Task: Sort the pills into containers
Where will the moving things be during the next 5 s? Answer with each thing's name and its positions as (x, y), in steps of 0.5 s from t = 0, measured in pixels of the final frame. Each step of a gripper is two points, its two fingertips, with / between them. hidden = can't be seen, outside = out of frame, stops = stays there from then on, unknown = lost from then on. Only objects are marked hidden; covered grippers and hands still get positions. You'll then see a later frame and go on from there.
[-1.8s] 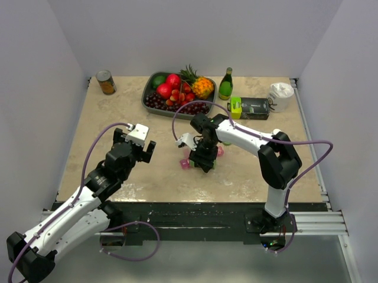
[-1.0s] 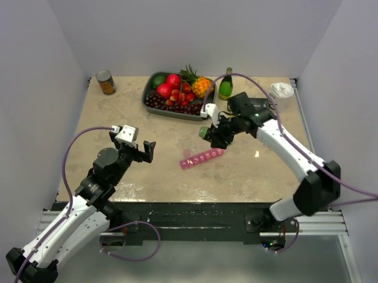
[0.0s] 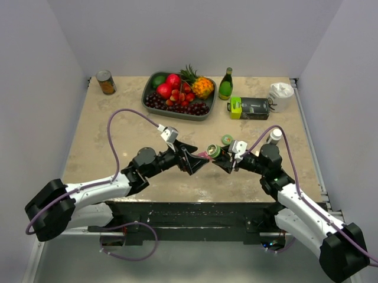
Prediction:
green pill bottle: (220, 154) (220, 154) (220, 154) (233, 141) (246, 128) (252, 125) (252, 125) (249, 130) (242, 142) (233, 159) (228, 165)
green bottle cap: (227, 140) (227, 140) (227, 140) (227, 140) (227, 140) hidden hidden (200, 126) (198, 135) (196, 152) (205, 157)
robot's left gripper: (197, 148)/(208, 159) (211, 147)/(223, 157) (210, 145)/(223, 155) (188, 119)/(204, 129) (213, 130)/(226, 141) (220, 135)/(233, 147) (224, 136)/(232, 143) (213, 138)/(221, 145) (187, 141)/(195, 148) (194, 152)/(198, 155) (204, 157)/(208, 159)
robot's right gripper: (212, 160)/(217, 149) (212, 161)/(217, 149) (212, 161)/(217, 150) (225, 149)/(232, 140) (240, 137)/(248, 132) (243, 133)/(251, 129) (243, 134)/(250, 129) (243, 138)/(250, 133) (235, 154)/(240, 145) (232, 169)/(234, 158) (229, 175)/(230, 164)

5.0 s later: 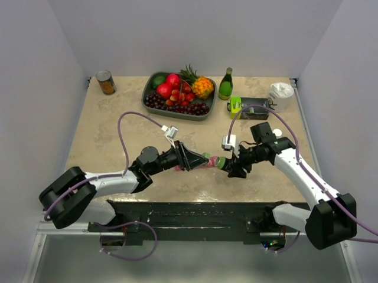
green pill bottle: (228, 165) (225, 163) (224, 162) (225, 160) (222, 159) (220, 158) (219, 157) (220, 152) (222, 144) stops
green bottle cap: (206, 157) (209, 157) (214, 158) (218, 155) (216, 153) (213, 152) (213, 151) (213, 147) (215, 139) stops
robot's left gripper: (204, 157)/(208, 159) (207, 156)/(211, 158) (212, 155)/(215, 156) (216, 152)/(220, 155) (217, 144)/(217, 155) (214, 146)/(213, 156) (210, 143)/(209, 158) (196, 143)/(198, 162) (196, 137)/(206, 147) (205, 134)/(217, 136) (212, 134)/(220, 134)
robot's right gripper: (228, 175)/(230, 165) (224, 172)/(226, 161) (223, 172)/(223, 162) (222, 173)/(223, 163) (219, 171)/(216, 162) (220, 171)/(216, 162) (219, 170)/(215, 159) (219, 169)/(216, 158) (221, 156)/(222, 145) stops

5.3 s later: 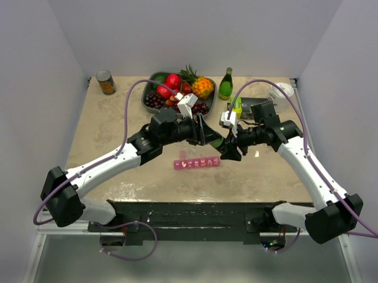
green pill bottle: (223, 146) (216, 154) (213, 156) (218, 152) (218, 145) (216, 148) (214, 155) (207, 162) (207, 163) (212, 158) (214, 155)
green bottle cap: (217, 141) (210, 149) (207, 150) (212, 148) (210, 142) (208, 145) (207, 152) (200, 157) (200, 158) (205, 156) (207, 153)
robot's left gripper: (213, 136)/(221, 137) (212, 143)/(212, 151) (206, 134)/(207, 149) (190, 133)/(195, 138) (202, 147)/(209, 146) (207, 141)/(212, 140) (208, 149)/(210, 153) (206, 150)/(201, 172) (179, 130)/(183, 153) (170, 134)/(180, 144) (176, 144)/(184, 146)
robot's right gripper: (220, 157)/(222, 146) (215, 167)/(215, 158) (213, 169)/(211, 160) (220, 165)/(220, 153) (222, 154)/(223, 141) (220, 155)/(221, 143) (216, 169)/(217, 158) (206, 179)/(203, 172) (209, 176)/(206, 166) (215, 169)/(214, 158) (219, 166)/(219, 154)

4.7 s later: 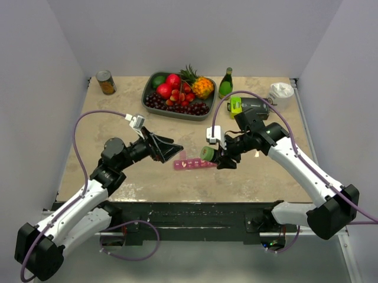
green pill bottle: (214, 156) (214, 155) (215, 154) (215, 154) (215, 154) (215, 154) (216, 159) (212, 166) (209, 168) (211, 164) (214, 158)
green bottle cap: (207, 153) (207, 153) (208, 153) (208, 153) (208, 153) (208, 153) (209, 157) (205, 163) (202, 165) (204, 161) (207, 156)
robot's left gripper: (173, 140)/(182, 146) (179, 147)/(186, 147) (185, 149)/(195, 148) (187, 151)/(197, 149) (193, 149)/(203, 147) (202, 151)/(211, 150) (209, 153)/(213, 155) (205, 161)/(204, 173) (198, 147)/(201, 172) (175, 135)/(187, 148) (194, 144)/(205, 147)
robot's right gripper: (217, 167)/(217, 155) (219, 165)/(219, 154) (219, 165)/(219, 154) (219, 165)/(219, 154) (219, 165)/(219, 154) (219, 165)/(219, 154) (219, 168)/(220, 157) (212, 181)/(210, 172) (211, 180)/(208, 171) (216, 172)/(215, 161) (218, 168)/(218, 157)

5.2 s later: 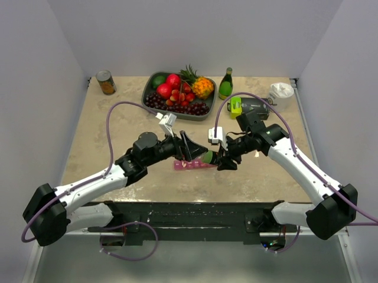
green pill bottle: (214, 158) (215, 158) (215, 165) (210, 165) (210, 165) (205, 161) (189, 149) hidden (126, 130) (125, 130) hidden
green bottle cap: (207, 156) (207, 157) (207, 163) (203, 162) (203, 162) (198, 159) (181, 149) hidden hidden hidden hidden
robot's left gripper: (196, 146)/(207, 149) (205, 155)/(210, 157) (208, 158)/(209, 169) (194, 148)/(198, 173) (206, 148)/(206, 171) (207, 156)/(206, 170) (159, 138)/(168, 143) (120, 130)/(131, 128) (116, 133)/(130, 129) (114, 126)/(133, 122) (150, 137)/(165, 140)
robot's right gripper: (218, 168)/(218, 157) (218, 168)/(218, 157) (218, 177)/(217, 166) (214, 176)/(211, 166) (214, 176)/(211, 165) (213, 176)/(211, 164) (218, 164)/(222, 146) (218, 163)/(224, 146) (218, 165)/(224, 147) (220, 174)/(218, 153) (210, 172)/(206, 152)

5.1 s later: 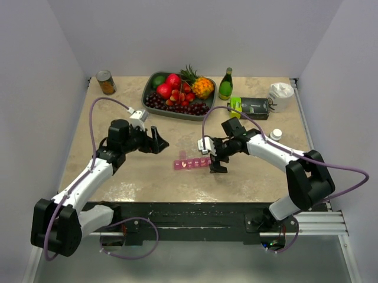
robot's left gripper: (154, 140)/(168, 143) (158, 141)/(170, 143) (162, 143)/(170, 143) (169, 148)/(174, 148) (183, 152)/(183, 152) (185, 163)/(185, 163) (182, 156)/(182, 156) (182, 161)/(182, 161) (183, 160)/(183, 160) (184, 155)/(184, 155) (183, 163)/(183, 163)
robot's right gripper: (210, 172)/(206, 153) (211, 174)/(207, 155) (208, 174)/(205, 159) stops

